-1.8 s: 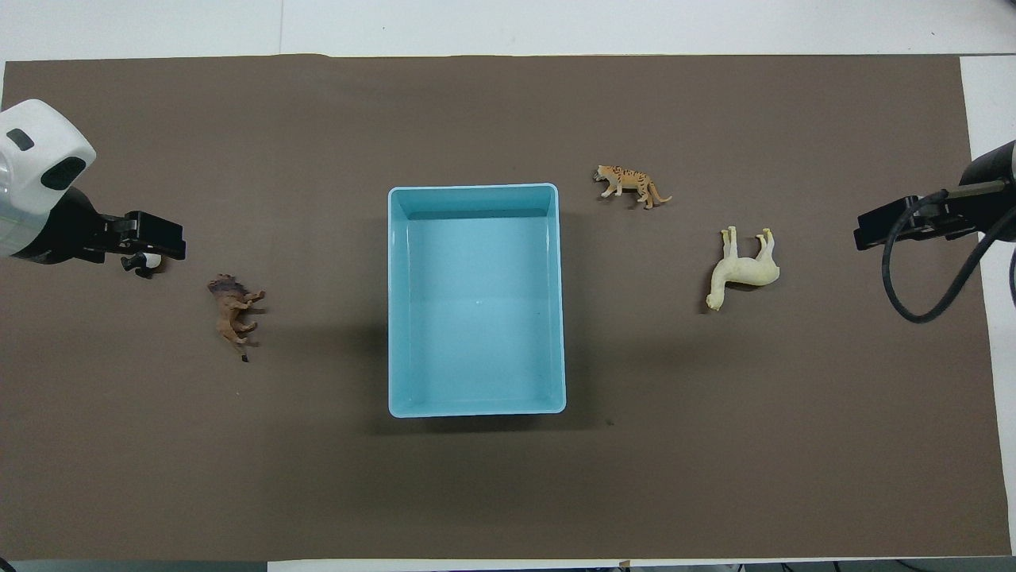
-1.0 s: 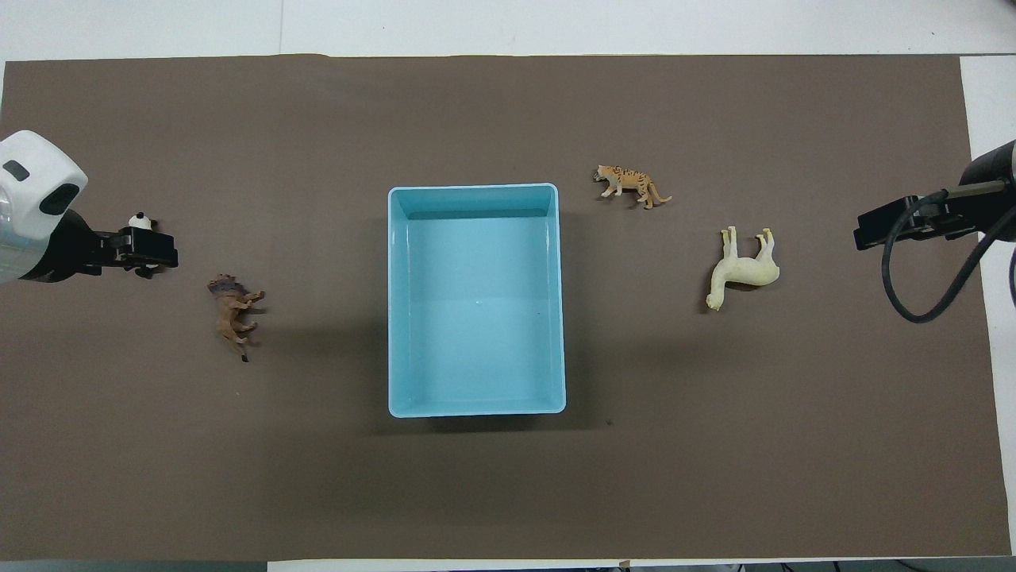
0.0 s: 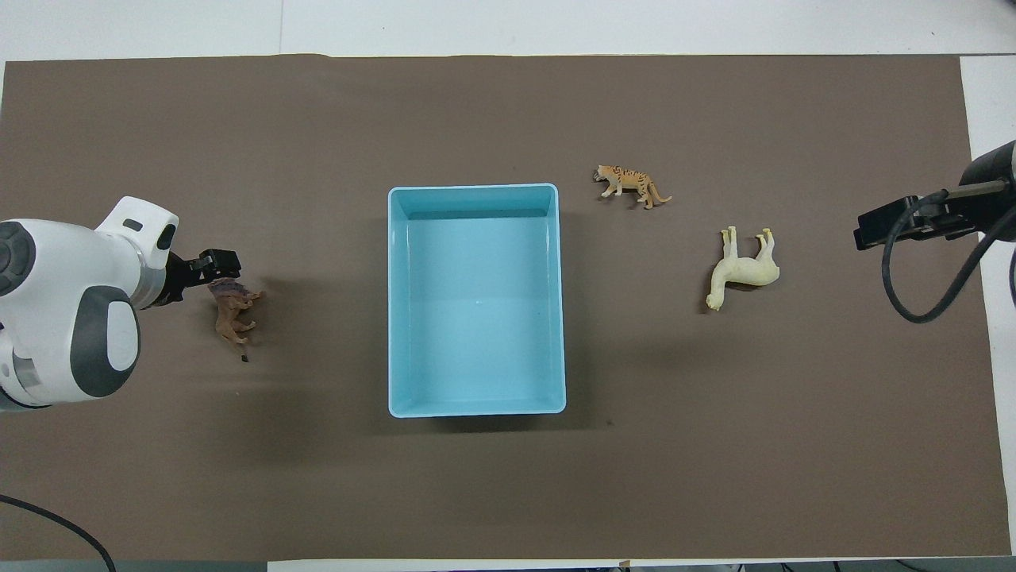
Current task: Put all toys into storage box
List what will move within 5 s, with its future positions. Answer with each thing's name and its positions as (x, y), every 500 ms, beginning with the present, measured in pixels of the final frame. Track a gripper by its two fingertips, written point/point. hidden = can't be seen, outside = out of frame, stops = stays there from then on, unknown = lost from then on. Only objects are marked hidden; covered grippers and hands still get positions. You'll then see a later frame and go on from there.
brown toy lion: (235, 311) (235, 311) (235, 311) (235, 311) (230, 298) (232, 238) (357, 255) (458, 280) stops
cream toy llama: (743, 268) (743, 268) (743, 268) (743, 268) (743, 268) (743, 268) (743, 268) (743, 268) (743, 268) (743, 268) (672, 275)
robot's left gripper: (231, 269)/(178, 292) (232, 273)/(185, 304) (243, 271)/(201, 301) (240, 274)/(215, 292) (237, 267)/(217, 280) (232, 203)/(213, 222) (394, 196)/(379, 219) (458, 250)/(440, 271) (426, 222)/(385, 271) (259, 211)/(203, 244) (156, 207)/(95, 225)
robot's right gripper: (946, 229)/(862, 238) (946, 229)/(862, 238) (946, 229)/(862, 238) (962, 233)/(879, 240) (981, 238)/(898, 243) (862, 204)/(793, 208) (816, 226)/(757, 224) (813, 242)/(756, 236) (804, 245)/(750, 236) (782, 250)/(754, 245) (781, 237)/(773, 236)

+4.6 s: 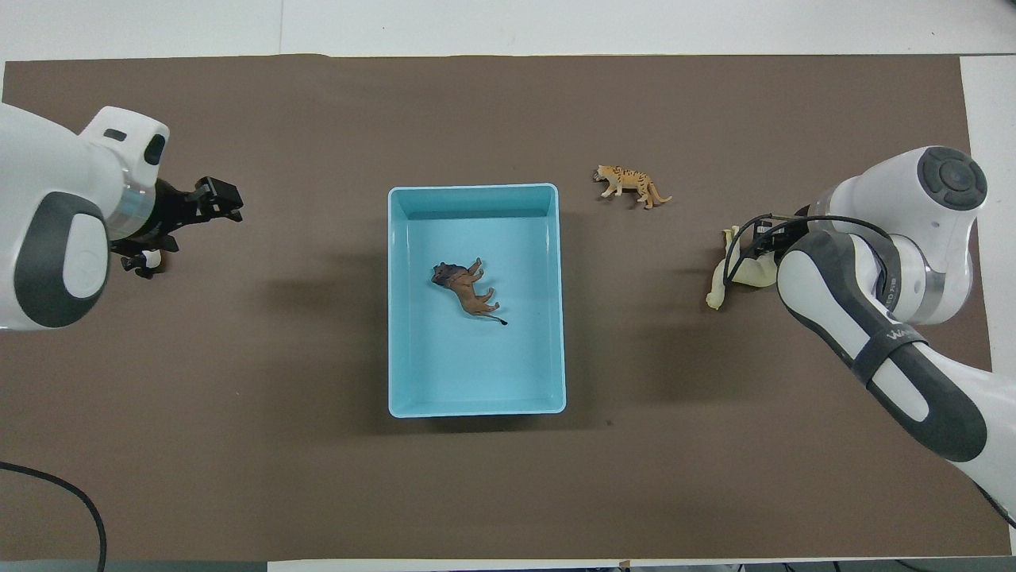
cream toy llama: (743, 268) (659, 276) (576, 283) (492, 291) (496, 269) (498, 256) stops
black and white toy panda: (141, 245) (141, 245) (141, 245) (141, 245) (133, 229) (168, 215) (237, 208) hidden (438, 329) stops
robot's left gripper: (232, 213)/(174, 241) (156, 209)/(95, 225) (156, 228)/(97, 238) (164, 250)/(109, 259) (149, 251)/(131, 254) (173, 221)/(162, 225) (314, 235)/(303, 243) (448, 285)/(438, 293) (469, 282)/(436, 310) (397, 242)/(345, 290) (222, 248)/(148, 280)
robot's right gripper: (778, 251)/(757, 247) (787, 226)/(779, 224) (696, 184)/(686, 183) (528, 247)/(518, 248) (544, 254)/(512, 255) (668, 174)/(600, 184) (691, 150)/(644, 194) (685, 161)/(656, 212) (644, 160)/(619, 210) (639, 158)/(615, 208) (631, 164)/(613, 206)

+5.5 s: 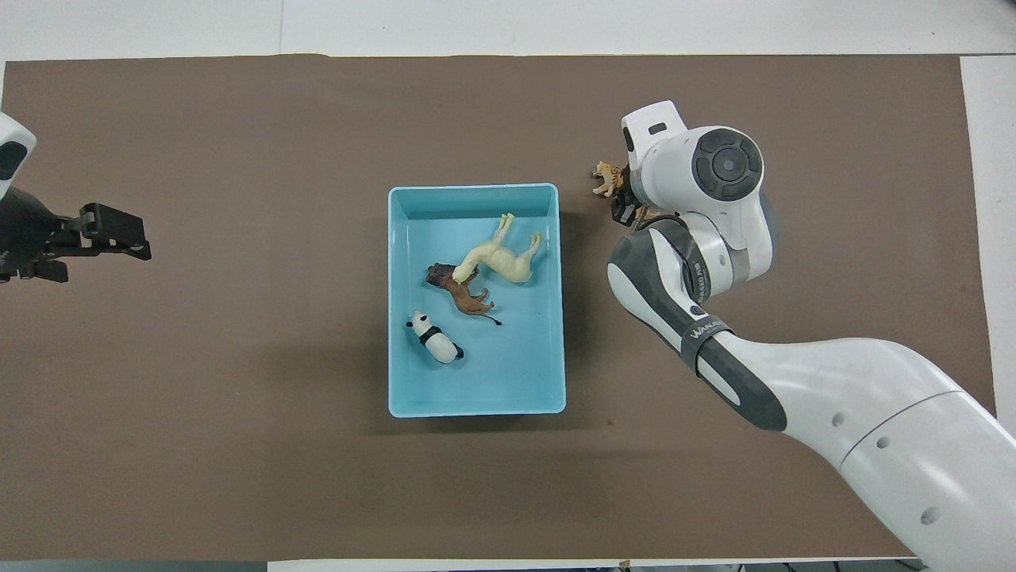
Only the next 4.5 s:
orange toy tiger: (627, 184) (568, 222) (508, 260) (472, 284) stops
robot's left gripper: (141, 250)/(62, 271) (155, 260)/(75, 275) (159, 276)/(79, 287) (160, 277)/(80, 283) (161, 278)/(81, 282) (169, 278)/(90, 281) (170, 263)/(91, 263) stops
robot's right gripper: (626, 174)/(619, 191) (641, 142)/(627, 158) (538, 211)/(516, 216) (533, 242)/(476, 250) (720, 167)/(641, 167) (889, 174)/(799, 178) (958, 224)/(871, 234) (946, 252)/(860, 261) (952, 235)/(866, 242) (957, 237)/(873, 241)

